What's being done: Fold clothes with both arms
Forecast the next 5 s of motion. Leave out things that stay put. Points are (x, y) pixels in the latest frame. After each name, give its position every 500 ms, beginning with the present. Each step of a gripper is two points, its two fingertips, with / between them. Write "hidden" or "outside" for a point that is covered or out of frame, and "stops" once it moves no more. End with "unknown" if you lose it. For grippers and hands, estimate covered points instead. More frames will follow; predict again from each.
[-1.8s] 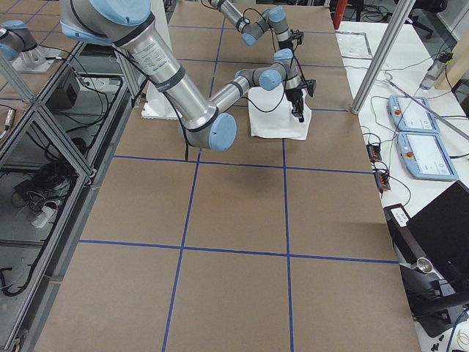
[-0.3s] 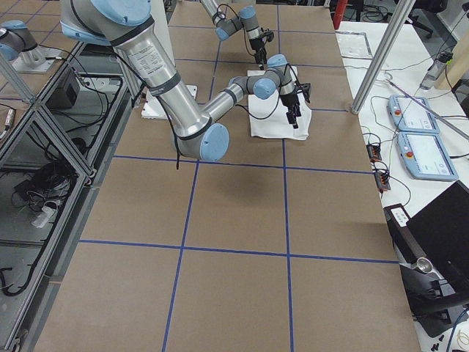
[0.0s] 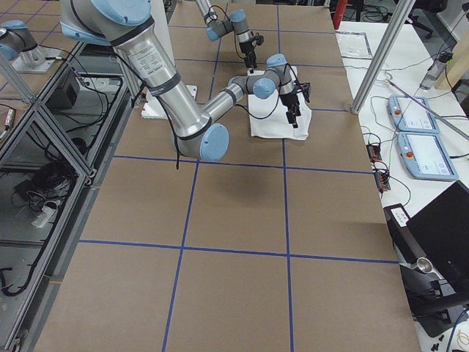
white cloth: (278, 106) (278, 106) (279, 100) (279, 91) (283, 85) (292, 84) (294, 84) (294, 84) (294, 84) (293, 85) (288, 89)
robot's left gripper: (255, 70)/(251, 75) (251, 75)/(250, 77) (251, 74)/(251, 74) (263, 59)/(263, 60) (299, 55)/(298, 55) (312, 53)/(310, 57) (307, 47)/(302, 56) stops
robot's right gripper: (299, 117)/(296, 128) (298, 117)/(296, 128) (297, 117)/(295, 128) (295, 115)/(292, 126) (291, 110)/(289, 122) (287, 105)/(285, 117) (292, 96)/(290, 109) (293, 98)/(292, 108) (292, 101)/(291, 108) (292, 103)/(291, 108) (291, 104)/(291, 104)

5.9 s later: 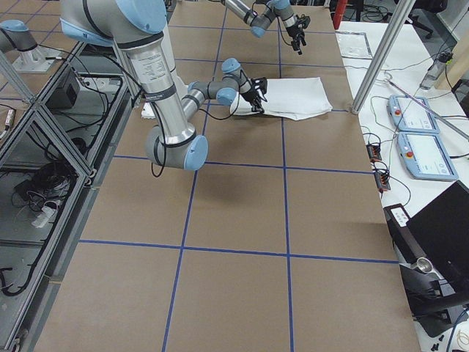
white cloth: (281, 98) (275, 101) (272, 103) stops
robot's right gripper: (259, 113)/(259, 114) (251, 117)/(251, 117) (252, 109)/(252, 117) (255, 99)/(254, 109) (251, 103)/(251, 111) (247, 105)/(247, 113) (244, 108)/(245, 116) (243, 110)/(243, 117) (239, 115)/(239, 121) (233, 124)/(234, 130) (234, 111)/(235, 120)

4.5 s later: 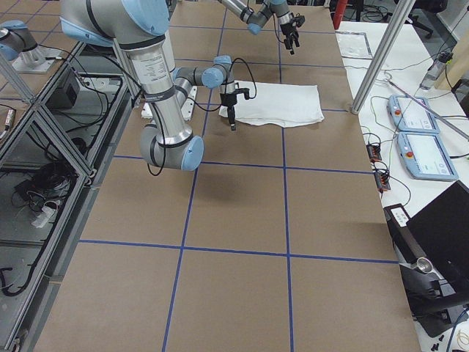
robot's right gripper: (233, 124)/(234, 131) (234, 111)/(235, 119) (237, 102)/(238, 111) (234, 105)/(235, 113) (228, 107)/(229, 111) (224, 108)/(225, 112) (224, 110)/(224, 110) (222, 114)/(222, 114) (220, 123)/(220, 123) (227, 115)/(227, 121) (243, 110)/(245, 119)

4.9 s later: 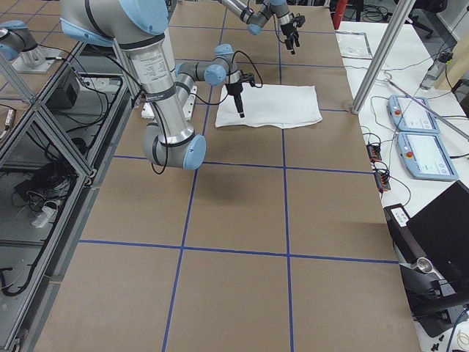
robot's left gripper: (297, 48)/(293, 55) (297, 48)/(293, 55) (297, 48)/(293, 55) (297, 49)/(293, 56) (297, 48)/(293, 55) (281, 53)/(277, 57) (249, 58)/(246, 59) (233, 73)/(230, 75) (231, 81)/(229, 83) (230, 82)/(228, 85) (226, 85)/(224, 87)
robot's right gripper: (242, 109)/(243, 118) (246, 117)/(248, 126) (249, 123)/(251, 131) (264, 138)/(267, 146) (271, 129)/(274, 139) (259, 107)/(259, 120) (237, 96)/(234, 111) (230, 96)/(227, 111) stops

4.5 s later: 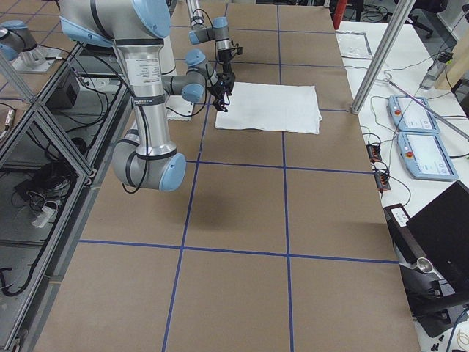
robot's right gripper: (230, 96)/(227, 111) (230, 97)/(227, 112) (230, 97)/(227, 112) (230, 97)/(227, 112) (230, 98)/(227, 113) (230, 98)/(227, 113) (230, 98)/(227, 113) (230, 99)/(227, 113) (230, 99)/(226, 114) (228, 104)/(220, 117) (227, 111)/(218, 122)

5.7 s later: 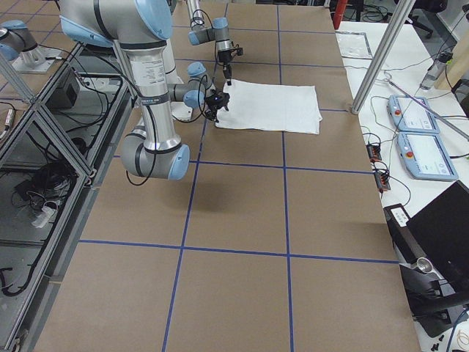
white cloth: (269, 108) (269, 107) (270, 107) (270, 107) (269, 107) (269, 106) (268, 105) (253, 101) (246, 99) (249, 101) (252, 103)
robot's left gripper: (230, 86)/(229, 86) (230, 86)/(229, 86) (230, 86)/(229, 86) (230, 86)/(229, 86) (230, 86)/(229, 86) (230, 86)/(229, 86) (224, 72)/(224, 72) (215, 53)/(215, 53) (225, 60)/(225, 61) (243, 68)/(243, 68) (258, 76)/(258, 76)
robot's right gripper: (227, 112)/(218, 122) (230, 109)/(223, 117) (229, 111)/(223, 117) (229, 112)/(222, 119) (229, 112)/(222, 119) (226, 116)/(226, 116) (225, 104)/(224, 104) (211, 86)/(211, 86) (225, 87)/(224, 87) (244, 95)/(244, 95) (256, 101)/(256, 101)

